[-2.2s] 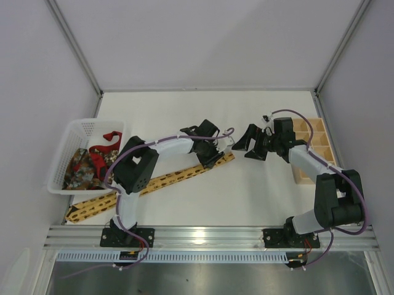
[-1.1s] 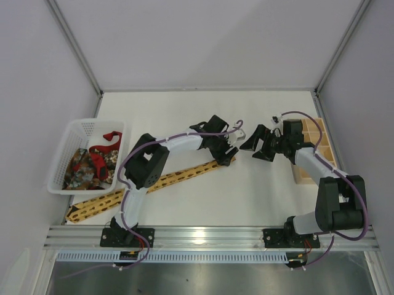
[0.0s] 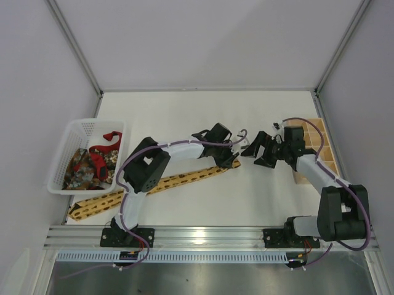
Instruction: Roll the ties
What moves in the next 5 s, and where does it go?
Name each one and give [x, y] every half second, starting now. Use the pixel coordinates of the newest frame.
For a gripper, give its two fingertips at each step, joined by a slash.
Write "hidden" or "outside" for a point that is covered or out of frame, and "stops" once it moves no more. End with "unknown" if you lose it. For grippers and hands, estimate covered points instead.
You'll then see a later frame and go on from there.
robot's left gripper: [230, 166]/[231, 168] [236, 171]/[240, 182] [232, 166]/[232, 166] [232, 183]/[232, 183] [233, 179]/[233, 179] [229, 176]/[229, 176] [228, 175]/[228, 175] [227, 173]/[227, 173] [223, 174]/[223, 174] [216, 176]/[216, 176] [205, 181]/[205, 181]
robot's right gripper: [242, 154]/[254, 161] [254, 163]/[266, 172] [251, 169]/[260, 176] [245, 171]/[254, 176] [243, 173]/[251, 178] [242, 171]/[249, 175] [243, 170]/[245, 171] [230, 161]/[230, 161] [228, 164]/[229, 164] [230, 167]/[230, 167] [231, 167]/[231, 167]

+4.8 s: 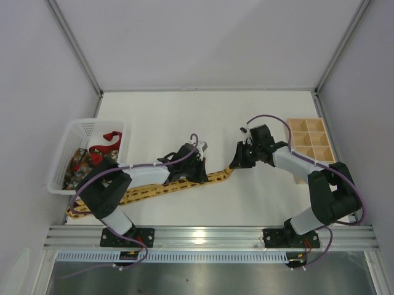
robot's left gripper: [207, 179]/[207, 179] [205, 181]/[205, 181] [206, 181]/[206, 181] [206, 181]/[206, 181] [205, 180]/[205, 180] [205, 180]/[205, 180] [206, 180]/[206, 180] [212, 173]/[212, 173] stops
robot's right gripper: [231, 167]/[231, 167] [231, 166]/[231, 166] [227, 165]/[227, 165] [216, 174]/[217, 173] [212, 173]/[213, 173] [212, 170]/[218, 172] [214, 172]/[214, 172] [214, 173]/[214, 173] [218, 166]/[219, 167] [221, 164]/[230, 167] [217, 168]/[222, 169]

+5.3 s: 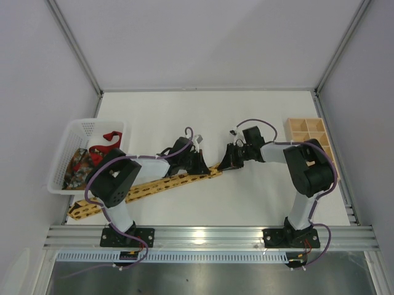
yellow patterned tie: [144, 191] [148, 190] [152, 189] [153, 189] [155, 188] [155, 188] [153, 189] [150, 189] stops
robot's left gripper: [209, 172]/[209, 172] [210, 173]/[210, 173] [219, 175]/[219, 175] [215, 177]/[215, 177] [219, 177]/[219, 177] [224, 174]/[224, 174] [221, 175]/[221, 175] [209, 170]/[209, 170] [203, 176]/[203, 176] stops
robot's right gripper: [218, 169]/[219, 169] [216, 169]/[217, 169] [224, 172]/[224, 172] [232, 173]/[233, 174] [233, 173]/[234, 173] [231, 173]/[232, 173] [219, 172]/[220, 173] [216, 175]/[216, 175] [211, 176]/[212, 176] [208, 177]/[210, 177] [205, 177]/[210, 178]

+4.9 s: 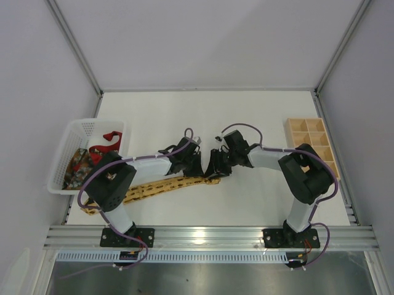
robot's right gripper: [205, 177]/[210, 178] [209, 178]/[209, 178] [210, 178]/[210, 178] [210, 178]/[210, 178] [216, 166]/[224, 168] [214, 175]/[222, 177] [211, 175]/[215, 176] [216, 176]/[217, 176] [223, 173]/[224, 173] [218, 171]/[219, 170] [219, 174]/[220, 174]

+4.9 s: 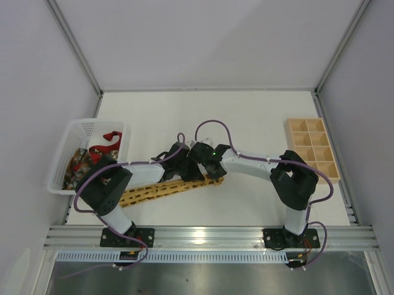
robot's left gripper: [204, 179]/[204, 179] [213, 174]/[213, 174] [218, 175]/[218, 175] [217, 176]/[217, 176] [217, 176]/[217, 176] [215, 177]/[215, 177] [214, 177]/[214, 177] [208, 176]/[208, 176] [202, 181]/[202, 181] stops
robot's right gripper: [219, 174]/[220, 174] [221, 173]/[222, 173] [220, 173]/[221, 173] [217, 175]/[218, 175] [218, 174]/[219, 174] [218, 173]/[219, 173] [213, 177]/[214, 177] [211, 178]/[211, 178] [202, 180]/[207, 179] [198, 178]/[205, 179] [201, 181]/[205, 183]

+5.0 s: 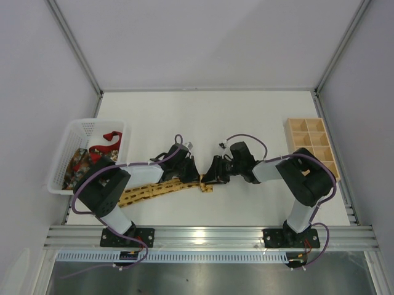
robot's left gripper: [202, 180]/[202, 180] [202, 180]/[202, 180] [199, 181]/[199, 181] [194, 178]/[194, 178] [202, 175]/[202, 175] [210, 189]/[210, 189] [208, 191]/[208, 191] [207, 189]/[207, 189] [206, 186]/[206, 186] stops
robot's right gripper: [202, 181]/[205, 182] [205, 180]/[205, 180] [202, 179]/[206, 181] [202, 179]/[207, 180] [203, 179]/[207, 180] [203, 178]/[207, 180] [202, 178]/[207, 180] [202, 172]/[208, 174] [207, 157]/[216, 159] [207, 154]/[209, 154] [206, 168]/[207, 168]

